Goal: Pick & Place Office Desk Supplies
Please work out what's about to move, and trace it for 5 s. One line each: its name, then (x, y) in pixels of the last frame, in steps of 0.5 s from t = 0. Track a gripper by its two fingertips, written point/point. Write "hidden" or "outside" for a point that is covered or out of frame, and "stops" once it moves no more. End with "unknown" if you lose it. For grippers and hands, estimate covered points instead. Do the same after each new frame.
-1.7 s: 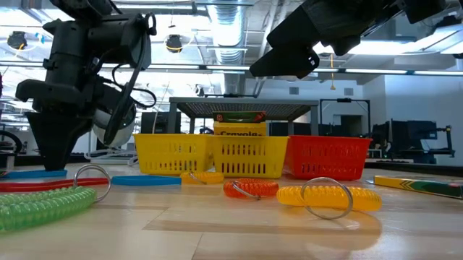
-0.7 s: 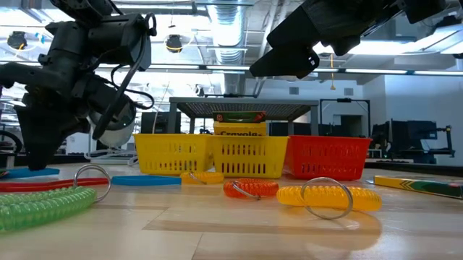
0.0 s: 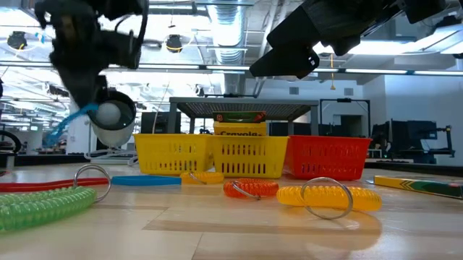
blue scissors: (69, 124) (130, 111) (166, 103) hidden hidden hidden hidden hidden hidden hidden hidden
robot's left gripper: (86, 115)/(86, 115) (162, 60)/(162, 60) (185, 108)/(185, 108) (192, 133)/(192, 133) (193, 147)/(193, 147) (196, 144)/(196, 144) (203, 121)/(203, 116) (184, 33)/(174, 15) outside (161, 0)/outside outside
robot's right gripper: (268, 44)/(252, 71) (267, 43)/(251, 71) (267, 42)/(250, 70) (268, 44)/(251, 71) (268, 44)/(251, 71) (268, 44)/(251, 71) (268, 44)/(251, 71) (267, 43)/(251, 70) outside (357, 14)/(299, 85) (412, 166)/(340, 176)

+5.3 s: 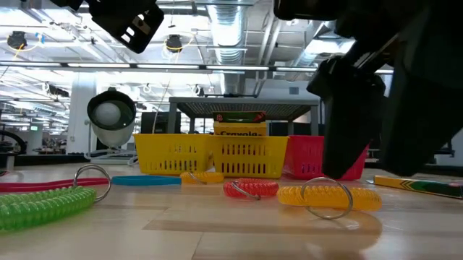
orange coil keychain: (329, 198) (329, 198) (329, 198) (334, 198) (351, 184) (373, 146) (344, 30) (329, 51) (324, 101) (319, 132) hidden
robot's left gripper: (151, 0)/outside (150, 0)/outside outside (147, 1)/outside (147, 1)/outside (146, 1)/outside (143, 10)/outside stops
robot's right gripper: (380, 169)/(327, 174) (365, 155)/(316, 167) (380, 200)/(323, 194) (390, 220)/(333, 206) (354, 213)/(349, 211) (356, 167)/(354, 168) outside (319, 49)/(319, 49) (319, 106)/(319, 106) (312, 133)/(312, 133) (309, 167)/(309, 167)

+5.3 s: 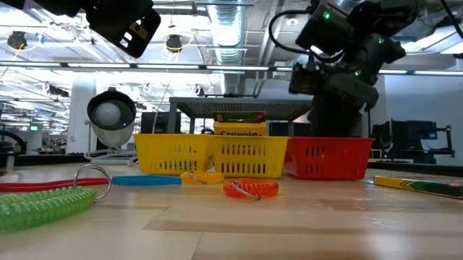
robot's left gripper: (145, 6)/outside (144, 7)/outside outside outside (49, 65)/(17, 43) (23, 112)/outside (34, 139)/(13, 121) (11, 160)/outside (11, 174)/outside outside outside
robot's right gripper: (305, 159)/(304, 160) (304, 149)/(301, 152) (298, 121)/(293, 126) (287, 2)/(275, 26) (282, 5)/(266, 35) (249, 6)/(238, 37) outside/(232, 24) outside/(241, 7) outside/(243, 5) stops

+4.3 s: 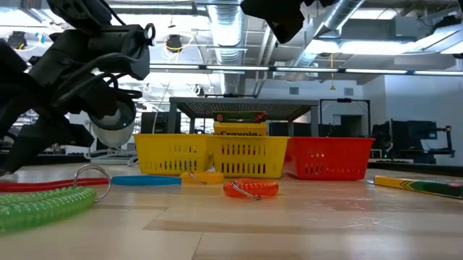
Crayola crayon box: hidden hidden hidden hidden hidden hidden (6, 121) (17, 124) (42, 90) (90, 72) (152, 72)
robot's left gripper: (2, 174)/outside outside outside outside outside outside (19, 119)/(19, 119) (40, 83)/(40, 83) (71, 48)/(71, 48) (103, 30)/(103, 30) (159, 37)/(159, 37)
robot's right gripper: outside/(244, 7) outside/(244, 7) outside/(244, 7) outside/(247, 12) outside/(247, 12) outside/(247, 12) outside/(246, 12) outside/(244, 14) outside/(245, 15) outside/(246, 18) (316, 31)/(298, 52)

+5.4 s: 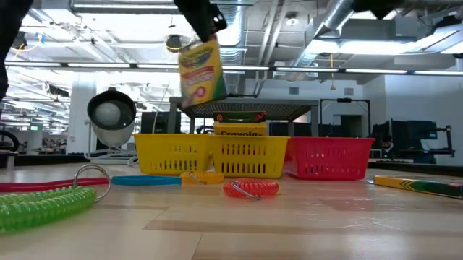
Crayola crayon box: (202, 72) (234, 86) (252, 92) (250, 102) (243, 119) (244, 125) hidden hidden hidden hidden hidden
robot's left gripper: (203, 41)/(203, 41) (235, 62)/(235, 62) (253, 63)/(253, 63) (249, 72)/(249, 71) (245, 90)/(245, 90) (248, 96)/(248, 96) (241, 90)/(237, 81) (241, 20)/(235, 1) (192, 47)/(176, 26) (157, 49)/(137, 23) (114, 85)/(84, 66)
robot's right gripper: outside/(351, 10) (390, 5)/(372, 21) (402, 31)/(384, 44) (405, 34)/(387, 47) (404, 31)/(386, 45) (404, 31)/(386, 45) (405, 30)/(387, 45) (401, 31)/(382, 46) (388, 23)/(363, 46) (308, 18)/(280, 63) (293, 129)/(262, 151)

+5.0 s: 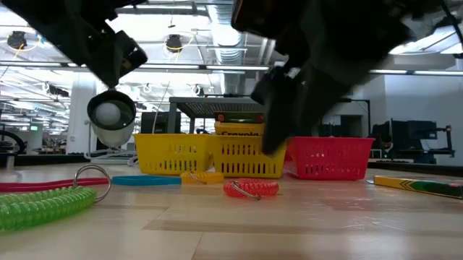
red coil keychain: (251, 188) (251, 188) (254, 189) (256, 190) (265, 178) (285, 146) (304, 80) (321, 10) (327, 21) (320, 35) (312, 68)
robot's left gripper: (114, 85)/(84, 66) (82, 80)/(41, 53) (86, 78)/(46, 52) (91, 76)/(53, 50) (91, 75)/(53, 50) (92, 75)/(54, 50) (93, 75)/(56, 50) (96, 70)/(59, 44) (96, 69)/(59, 41) (102, 62)/(65, 33) (105, 58)/(68, 27)
robot's right gripper: (293, 129)/(262, 151) (256, 141)/(244, 143) (266, 151)/(246, 149) (272, 208)/(248, 194) (269, 204)/(259, 199) (275, 158)/(274, 158) (289, 65)/(289, 65) (314, 10)/(314, 10) (318, 16)/(318, 16) outside (303, 57)/(303, 57)

